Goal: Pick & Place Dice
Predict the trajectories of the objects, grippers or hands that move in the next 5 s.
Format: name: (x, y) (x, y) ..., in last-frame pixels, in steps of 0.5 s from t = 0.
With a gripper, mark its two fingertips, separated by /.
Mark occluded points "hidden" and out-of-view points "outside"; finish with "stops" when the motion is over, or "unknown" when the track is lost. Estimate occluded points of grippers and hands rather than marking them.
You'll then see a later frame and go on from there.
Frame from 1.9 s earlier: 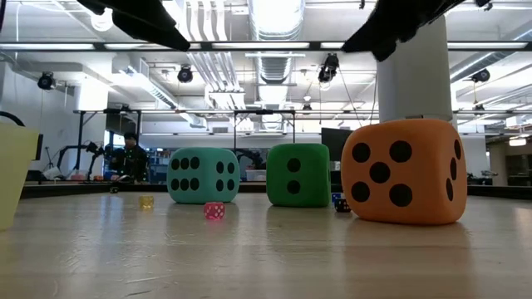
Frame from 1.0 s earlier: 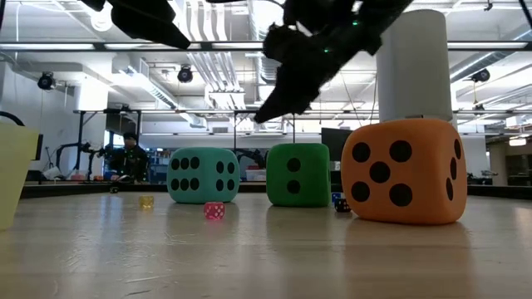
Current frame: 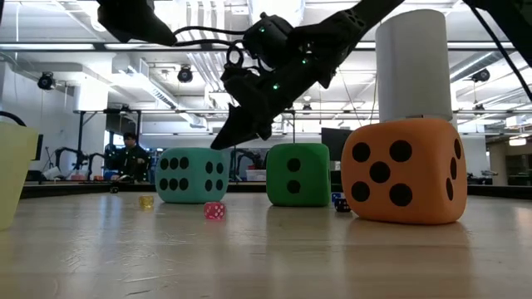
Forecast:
large teal foam die: (192, 175) (187, 175) (187, 175) (186, 175) (179, 175) stops
robot's left gripper: (175, 41)/outside (175, 41)/outside (174, 42)/outside (174, 42)/outside (174, 42)/outside (172, 48)/(140, 3) (188, 66)/(181, 28) (185, 98)/(196, 74) (183, 123)/(194, 109) (179, 144)/(189, 136) (178, 150)/(187, 144)
robot's right gripper: (214, 151)/(214, 151) (211, 139)/(211, 139) (219, 146)/(219, 146) (215, 149)/(215, 149) (212, 141)/(212, 141) (265, 57)/(265, 57) (346, 2)/(346, 2) outside stops

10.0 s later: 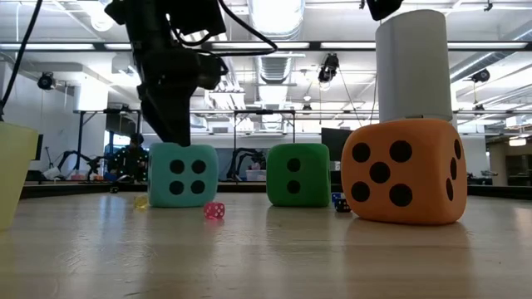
robot's left gripper: (176, 157)/(183, 150) (185, 156)/(194, 147) (186, 155)/(195, 147) (186, 155)/(195, 147) (186, 155)/(195, 146) (186, 155)/(195, 146) (185, 155)/(194, 147) (176, 149)/(183, 141) (183, 140)/(182, 132) (184, 139)/(185, 134) (175, 154)/(175, 151)

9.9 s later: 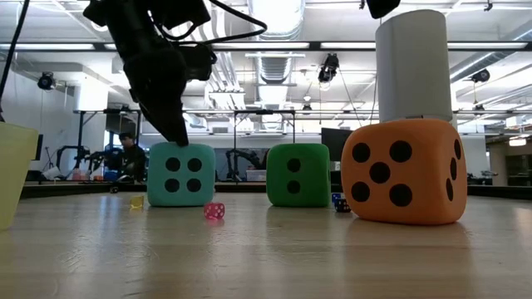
robot's left gripper: (181, 151)/(183, 146) (182, 151)/(183, 146) (187, 133)/(189, 128) (179, 136)/(184, 133) (181, 138)/(183, 140) (182, 139)/(185, 139) (181, 147)/(182, 147) (183, 147)/(182, 147) (178, 154)/(175, 156) (174, 155)/(185, 155) (173, 157)/(186, 156)

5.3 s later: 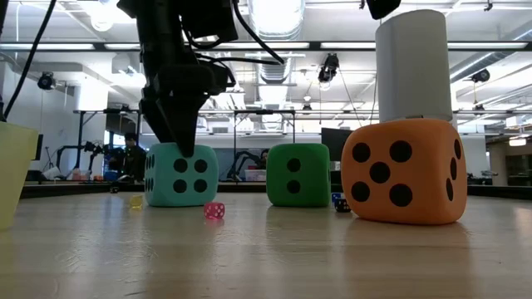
large teal foam die: (181, 174) (182, 174) (182, 174) (182, 169) (182, 160) (121, 111) (49, 57) (0, 29) hidden hidden hidden
robot's left gripper: (173, 157)/(187, 156) (174, 156)/(188, 156) (175, 156)/(188, 156) (175, 156)/(190, 156) (175, 146)/(188, 144) (139, 104)/(142, 84) (63, 61)/(22, 2) outside outside outside outside

